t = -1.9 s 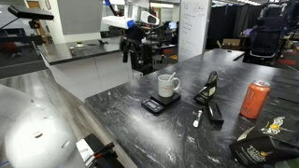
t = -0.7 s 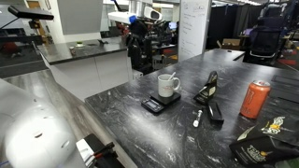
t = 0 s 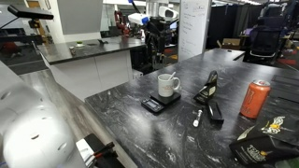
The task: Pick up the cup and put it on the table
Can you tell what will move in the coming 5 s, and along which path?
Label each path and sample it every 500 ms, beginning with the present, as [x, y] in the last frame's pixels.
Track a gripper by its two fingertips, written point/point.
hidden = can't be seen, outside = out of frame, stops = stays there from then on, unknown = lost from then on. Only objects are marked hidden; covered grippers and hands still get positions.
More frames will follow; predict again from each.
gripper: [158, 60]/[150, 54] [157, 60]/[149, 54] [160, 59]/[151, 53] [166, 55]/[155, 49] [170, 53]/[160, 45] [172, 59]/[161, 52] [176, 63]/[165, 57] [179, 63]/[167, 58] [182, 62]/[171, 57] [184, 64]/[173, 59] [187, 72]/[176, 65]

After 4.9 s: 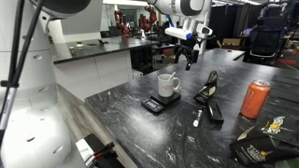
white mug with spoon: [167, 85] [167, 85] [167, 85] [167, 85] [167, 85] [167, 85] [166, 85] [166, 82] [167, 80] [165, 75] [159, 76]
gripper: [187, 70]/[176, 64] [183, 76]/[174, 69] [179, 80]/[172, 73] [178, 82]/[172, 75] [177, 83]/[171, 76] [177, 86]/[172, 79] [175, 85]/[173, 82] [174, 84]/[173, 83] [175, 82]/[174, 81] [174, 74]/[173, 72] [166, 75]/[165, 74]

